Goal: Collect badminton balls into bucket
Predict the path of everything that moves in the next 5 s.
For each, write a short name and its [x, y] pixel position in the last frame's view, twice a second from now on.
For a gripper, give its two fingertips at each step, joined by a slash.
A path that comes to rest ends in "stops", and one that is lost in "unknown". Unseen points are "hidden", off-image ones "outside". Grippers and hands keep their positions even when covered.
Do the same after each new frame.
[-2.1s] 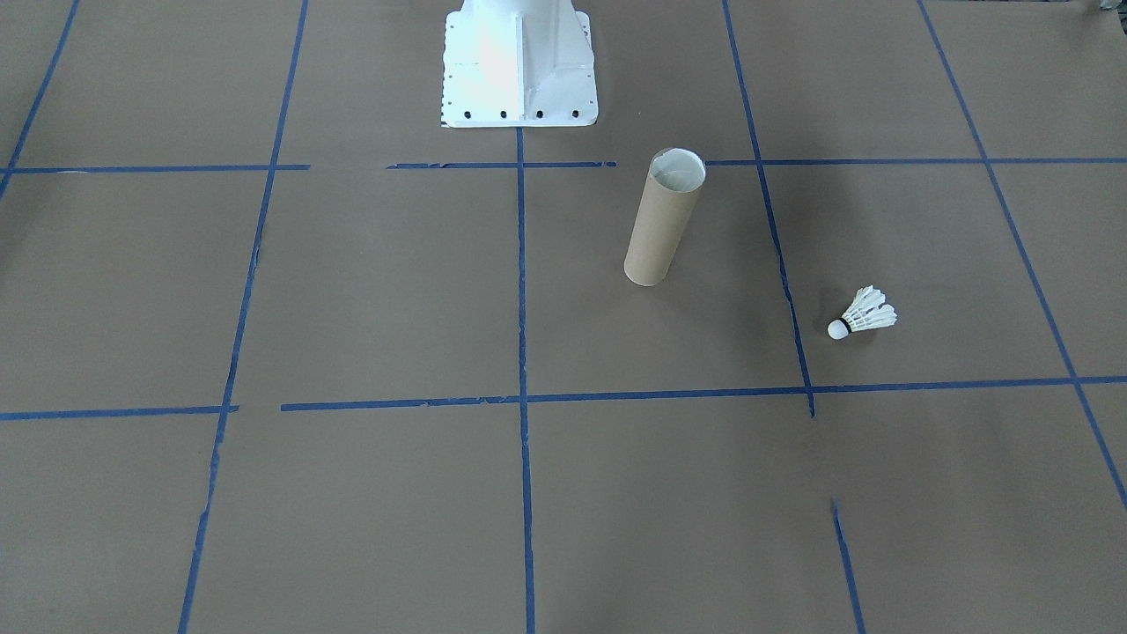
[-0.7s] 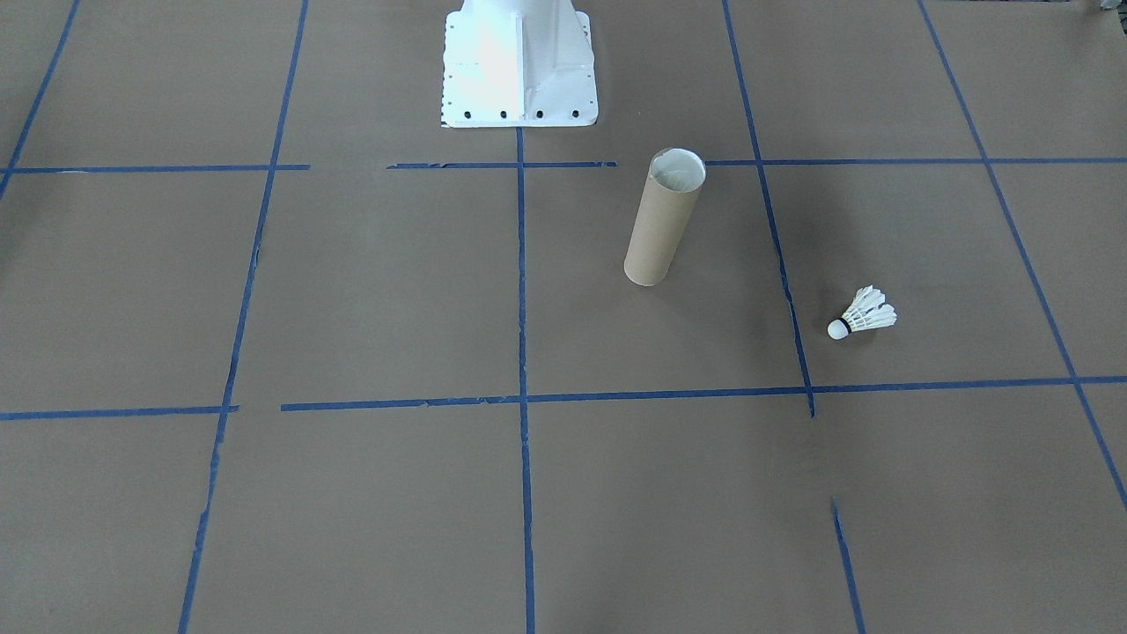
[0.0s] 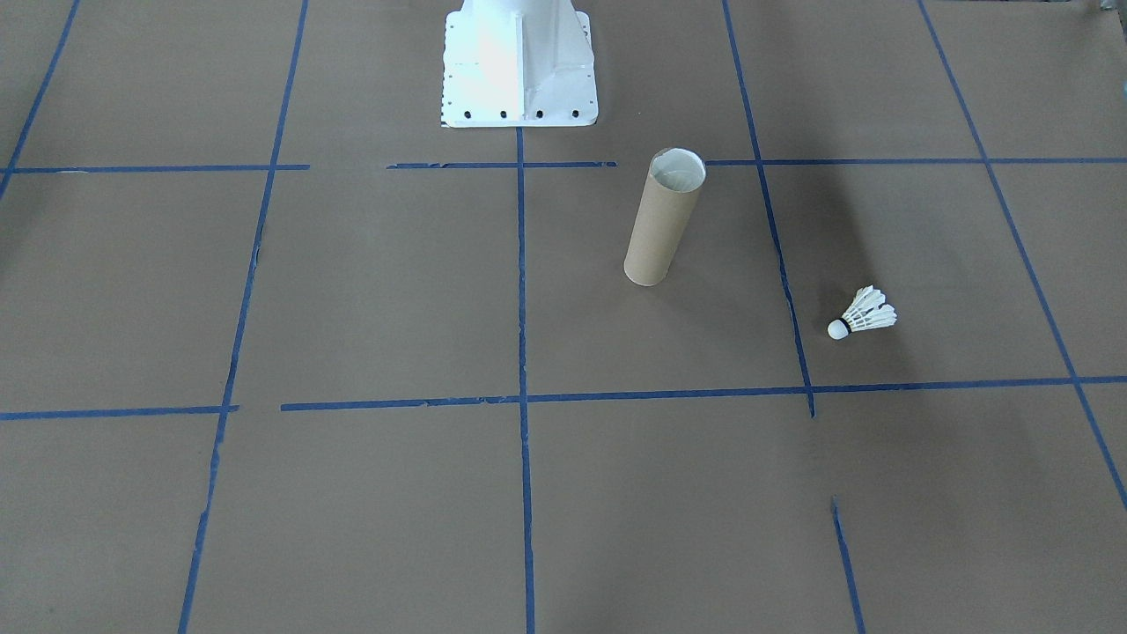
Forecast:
white feather shuttlecock: [865, 313] [865, 313] [865, 313] [865, 313] [865, 313] [860, 304] [851, 285] [842, 266] [839, 246] [839, 226] [840, 206]
black two-finger gripper: outside outside outside [907, 302]/[935, 304] [873, 304]/[891, 308] [853, 296]/[864, 301] [846, 276]/[856, 281] [839, 257]/[848, 261] [834, 237]/[844, 240] [830, 217]/[841, 218] [827, 197]/[839, 196]

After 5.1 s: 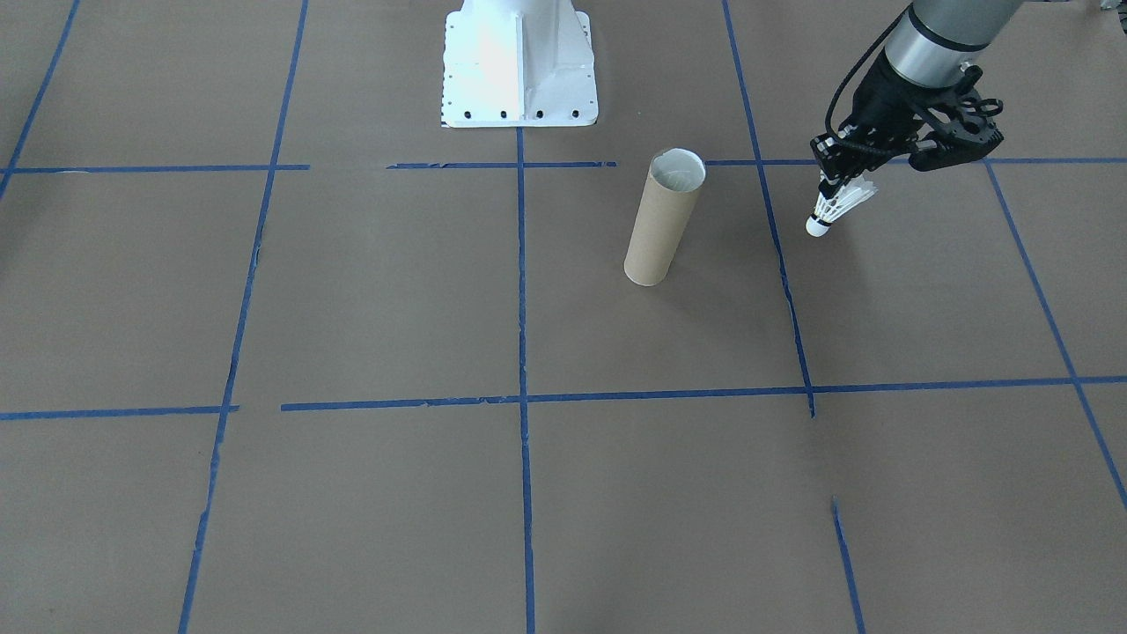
white feather shuttlecock: [840, 202] [837, 167] [790, 154] [736, 145] [698, 142] [694, 150] [687, 158] [679, 167] stops
black two-finger gripper: [826, 194]/[838, 192] [817, 163]/[830, 156] [769, 152]/[783, 145] [715, 144]/[729, 139] [677, 143]/[692, 138] [677, 155]/[697, 151] [684, 172]/[732, 167] [691, 190]/[767, 183] [696, 201]/[789, 194] outside outside

